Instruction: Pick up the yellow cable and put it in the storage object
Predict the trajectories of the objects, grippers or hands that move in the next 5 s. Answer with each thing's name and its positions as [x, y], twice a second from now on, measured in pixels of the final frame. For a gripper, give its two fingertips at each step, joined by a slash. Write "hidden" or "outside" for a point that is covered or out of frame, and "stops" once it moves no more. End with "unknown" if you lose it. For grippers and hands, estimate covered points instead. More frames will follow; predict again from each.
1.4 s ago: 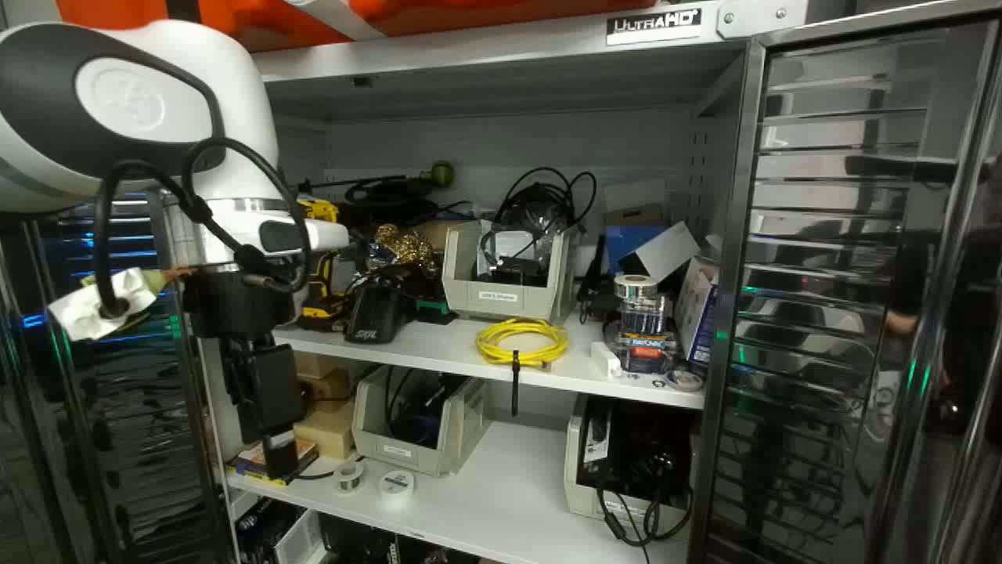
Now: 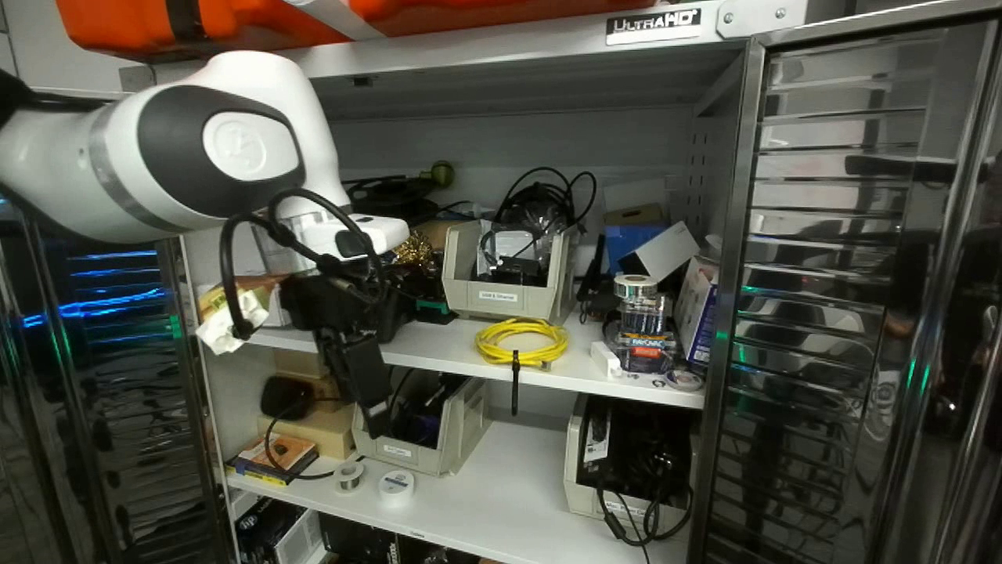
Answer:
coiled yellow cable: [521, 342] [521, 342] [521, 342] [521, 341] [521, 340] [520, 323] [518, 305] [512, 277] [497, 238] [512, 238] [508, 221]
gripper: [381, 431]/[352, 403] [462, 393]/[442, 357] [514, 372]/[500, 336] [531, 366]/[519, 334] [533, 358]/[528, 345] [524, 371]/[523, 366] [521, 374]/[520, 367] [528, 305]/[526, 297] [513, 264]/[510, 257] [531, 270]/[528, 264] [524, 245]/[521, 239]

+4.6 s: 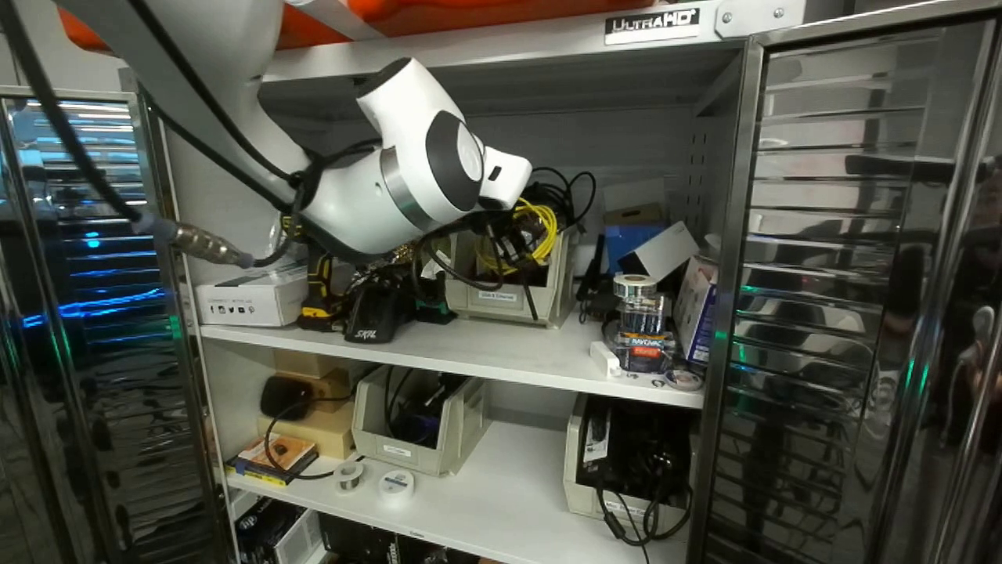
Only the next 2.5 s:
coiled yellow cable: [515, 238] [507, 219] [506, 241] stops
gripper: [532, 267]/[529, 261] [521, 239]/[518, 233] [526, 236]/[515, 219] [543, 227]/[518, 200] [500, 265]/[476, 239] [454, 285]/[429, 261]

